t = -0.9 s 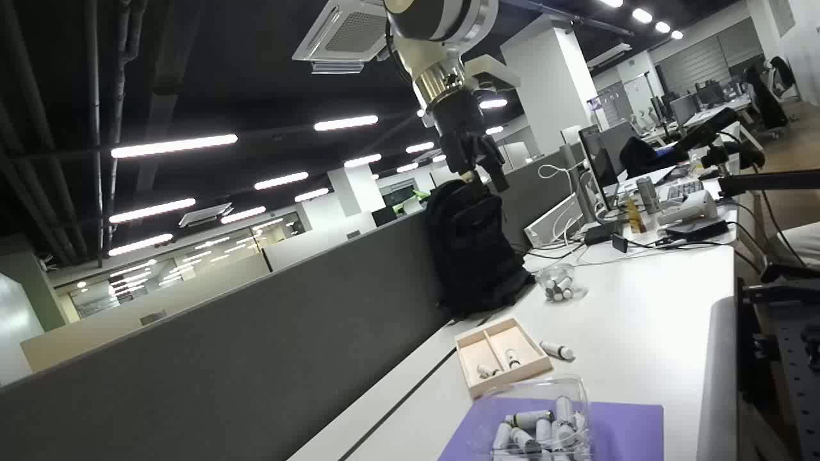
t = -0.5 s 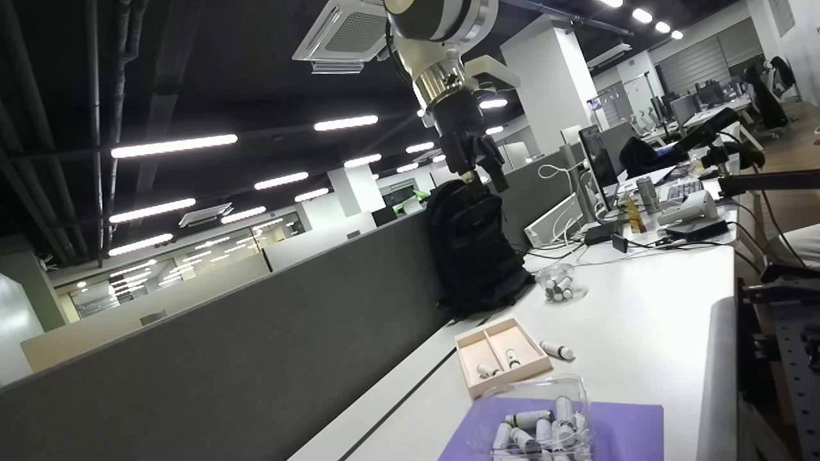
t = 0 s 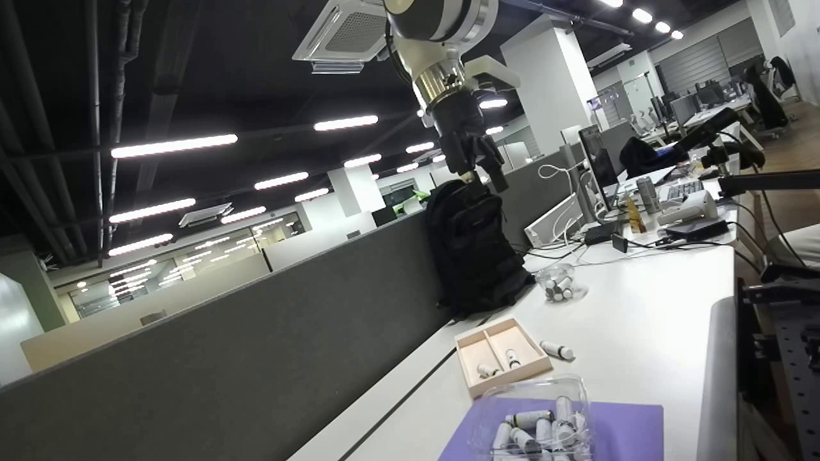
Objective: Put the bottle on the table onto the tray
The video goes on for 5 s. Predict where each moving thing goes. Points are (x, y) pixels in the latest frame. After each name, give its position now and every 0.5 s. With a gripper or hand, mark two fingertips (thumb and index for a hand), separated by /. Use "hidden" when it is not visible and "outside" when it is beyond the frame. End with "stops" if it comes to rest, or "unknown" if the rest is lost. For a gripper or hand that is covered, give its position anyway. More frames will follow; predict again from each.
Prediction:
small white bottle with dark band: (557, 350) (557, 350) (557, 350) (557, 350) (557, 350) (557, 350) (557, 350) (565, 346) (565, 343) (549, 334) (533, 329)
gripper: (501, 191)/(480, 196) (494, 223)/(474, 236) (538, 275)/(514, 292) (574, 306)/(545, 323) (576, 310)/(547, 328) (588, 318)/(563, 338) (588, 330)/(564, 351) (580, 339)/(557, 358) (576, 341)/(564, 350) (572, 338)/(564, 343) (532, 322)/(523, 326)

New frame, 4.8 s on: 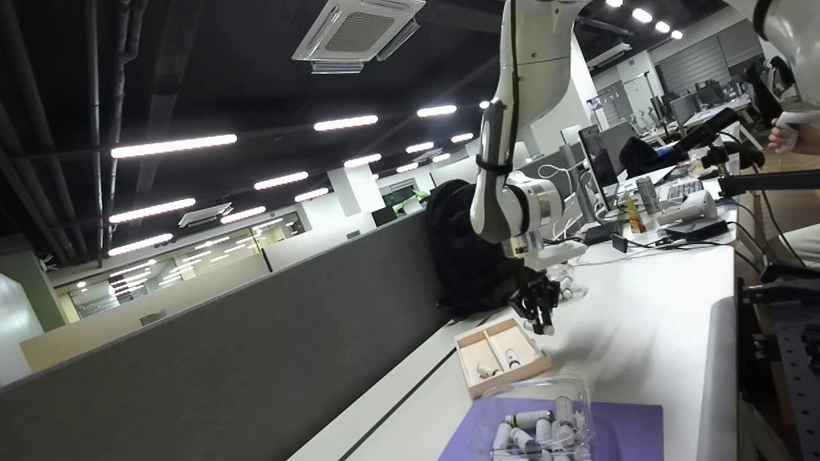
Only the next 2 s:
small white bottle with dark band: (539, 328) (523, 331) (518, 341) (522, 351) (520, 351)
human hand: (791, 117)/(774, 122) (786, 136)/(768, 141) (783, 144)/(765, 149) (787, 124)/(768, 128) (791, 105)/(773, 109)
gripper: (549, 328)/(541, 332) (520, 324)/(511, 327) (526, 338)/(518, 342) (529, 337)/(506, 344) (523, 317)/(491, 325)

